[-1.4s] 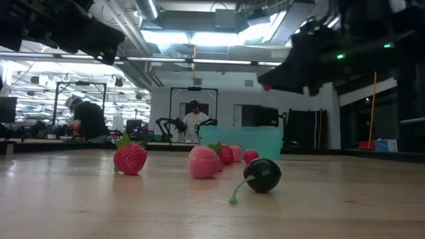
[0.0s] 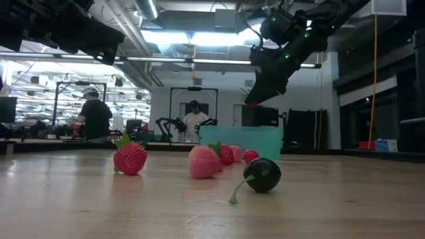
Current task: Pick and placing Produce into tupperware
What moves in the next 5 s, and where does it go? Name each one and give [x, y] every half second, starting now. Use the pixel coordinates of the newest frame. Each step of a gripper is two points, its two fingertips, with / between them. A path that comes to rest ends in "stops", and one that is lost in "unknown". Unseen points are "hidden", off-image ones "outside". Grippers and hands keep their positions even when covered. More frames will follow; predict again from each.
robot's left gripper: [123, 38]/[123, 38] [124, 39]/[122, 37] [125, 39]/[121, 37] [123, 39]/[122, 38] [123, 38]/[122, 38] [132, 45]/[130, 43] [135, 47]/[131, 43] [140, 46]/[136, 41] [154, 51]/[149, 44] [159, 66]/[149, 63] [152, 96]/[134, 93]
robot's right gripper: [246, 103]/[249, 105] [248, 124]/[250, 126] [250, 133]/[251, 134] [251, 145]/[253, 145] [248, 144]/[252, 145] [247, 130]/[251, 132] [241, 83]/[243, 89] [272, 57]/[270, 67] [286, 57]/[282, 70] [292, 52]/[284, 66] [299, 47]/[288, 61]

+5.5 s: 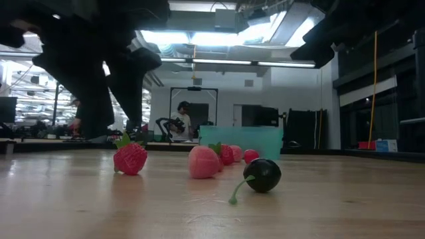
red strawberry with green leaves: [130, 158] [130, 158] [124, 159] [126, 158] [127, 158] [127, 123] [126, 63] [118, 70] [127, 50] [146, 54] [164, 61]
robot's left gripper: [137, 122]/[112, 123] [138, 122]/[112, 124] [138, 159]/[109, 168] [148, 158]/[123, 165] [140, 159]/[125, 164] [140, 125]/[125, 126] [136, 67]/[126, 65] [129, 73]/[120, 69] [138, 54]/[129, 48] [153, 58]/[149, 53] [166, 61]/[165, 57]
robot's right gripper: [304, 39]/[291, 57] [312, 25]/[296, 46] [318, 16]/[299, 40] [318, 16]/[299, 40] [318, 16]/[299, 40] [318, 17]/[299, 41] [320, 21]/[301, 44] [320, 20]/[300, 42] [317, 15]/[298, 38] [316, 12]/[296, 35] [316, 12]/[296, 35]

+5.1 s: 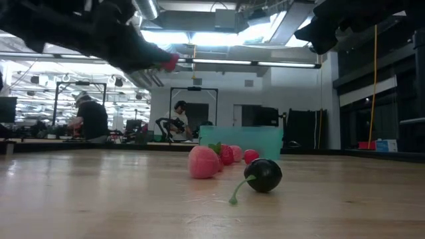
red strawberry with green leaves: [168, 62] [199, 76] [224, 97] [224, 116] hidden hidden hidden hidden hidden hidden hidden
robot's left gripper: [172, 63]/[171, 60] [201, 77]/[202, 74] [225, 96]/[229, 95] [224, 115]/[228, 115] [221, 119]/[224, 120] [219, 132]/[222, 133] [218, 132]/[222, 133] [218, 125]/[223, 126] [218, 73]/[219, 70] [196, 37]/[192, 27] [165, 51]/[158, 42]
robot's right gripper: [316, 12]/[296, 34] [316, 17]/[296, 37] [314, 27]/[294, 45] [314, 27]/[294, 46] [314, 26]/[294, 45] [314, 25]/[294, 45] [314, 26]/[294, 46] [315, 27]/[295, 46] [315, 28]/[296, 49] [308, 10]/[290, 35] [283, 19]/[269, 44]

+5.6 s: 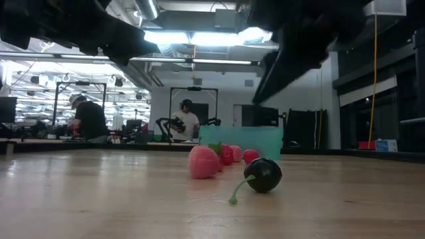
red toy cherry: [251, 157] [251, 157] [251, 157] [251, 157] [251, 157] [250, 157] [251, 148] [248, 108] [256, 83] [274, 67] [296, 52]
robot's left gripper: [156, 48]/[145, 38] [156, 48]/[145, 38] [156, 48]/[145, 38] [155, 52]/[143, 42] stops
robot's right gripper: [262, 96]/[254, 103] [252, 120]/[250, 123] [250, 146]/[249, 145] [247, 149]/[247, 147] [247, 161]/[247, 158] [248, 160]/[248, 159] [250, 157]/[251, 157] [244, 106]/[245, 109] [249, 77]/[249, 82] [272, 67]/[270, 72] [294, 46]/[291, 51]

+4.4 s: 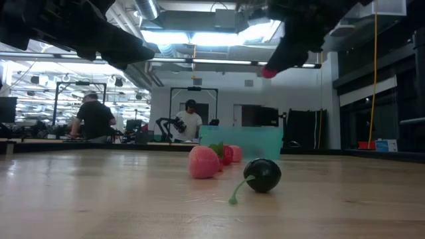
red toy cherry: [269, 71] [293, 53] [310, 46] [314, 52] [314, 63] [306, 76] [286, 81] hidden hidden hidden hidden
robot's right gripper: [267, 70]/[266, 74] [290, 51]/[287, 57] [309, 41]/[304, 47] [322, 40]/[316, 47] [309, 59]/[307, 64] [307, 73]/[307, 77] [284, 82]/[286, 85] [253, 97]/[255, 99] [243, 118]/[246, 119] [239, 130]/[243, 131] [237, 136]/[241, 138]

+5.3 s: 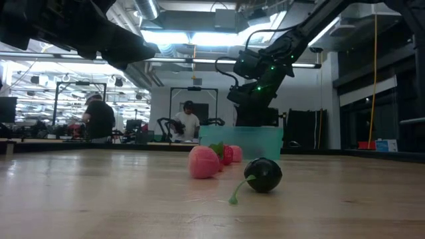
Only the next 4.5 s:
robot's left gripper: [154, 54]/[143, 45] [155, 55]/[145, 46] [155, 54]/[145, 44] [157, 48]/[147, 37] [158, 50]/[149, 39] [158, 47]/[149, 34] [179, 57]/[172, 49] [173, 58]/[160, 50] [172, 61]/[159, 54] [167, 68]/[154, 62]
robot's right gripper: [235, 135]/[240, 137] [230, 131]/[235, 134] [224, 96]/[227, 101] [254, 68]/[254, 74] [303, 47]/[297, 55] [319, 59]/[313, 68] [318, 54]/[312, 65] [332, 49]/[323, 63] [331, 25]/[318, 42] [313, 51]/[300, 67]

